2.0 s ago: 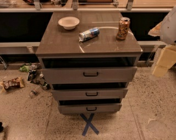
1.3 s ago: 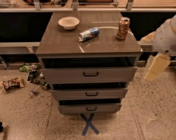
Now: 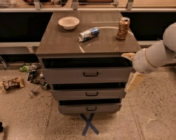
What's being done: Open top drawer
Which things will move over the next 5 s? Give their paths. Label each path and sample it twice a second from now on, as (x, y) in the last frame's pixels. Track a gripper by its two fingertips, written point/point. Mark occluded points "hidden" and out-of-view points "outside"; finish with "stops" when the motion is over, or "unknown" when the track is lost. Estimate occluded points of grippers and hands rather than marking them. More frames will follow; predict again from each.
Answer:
gray drawer with black handle: (90, 70) (90, 70) (90, 70) (90, 70) (90, 70) (90, 70) (90, 70) (90, 70) (90, 72) (90, 74) (90, 76)
robot gripper with yellow fingers: (122, 55)/(126, 91) (122, 58)/(125, 93) (119, 61)/(123, 94) (114, 62)/(120, 94) (112, 61)/(119, 92) (112, 61)/(118, 90) (111, 62)/(118, 91) (112, 62)/(118, 90) (112, 65)/(117, 86) (113, 70)/(116, 82) (113, 75)/(115, 77)

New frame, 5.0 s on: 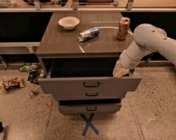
gray drawer with black handle: (90, 76) (90, 77) (90, 77) (90, 77) (90, 77) (90, 77) (90, 78) (90, 78) (91, 81) stops
robot gripper with yellow fingers: (113, 75)/(115, 77) (115, 75)/(116, 77) (114, 74)/(115, 76) (111, 74)/(112, 76) (109, 77)/(110, 79) (109, 78)/(110, 80) (109, 78)/(110, 80) (110, 79)/(111, 81) (112, 81)/(114, 83) (110, 80)/(112, 81) (105, 79)/(107, 81)

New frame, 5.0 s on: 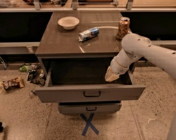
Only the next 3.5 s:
gray drawer with black handle: (91, 81) (91, 81) (91, 83) (91, 85) (91, 88) (91, 90) (92, 92) (92, 92)
robot gripper with yellow fingers: (105, 79)/(107, 81) (104, 83)/(106, 84) (105, 86)/(106, 88) (106, 91)/(107, 93) (106, 96)/(108, 98) (107, 99)/(108, 100) (109, 98)/(110, 100) (119, 86)/(120, 88)

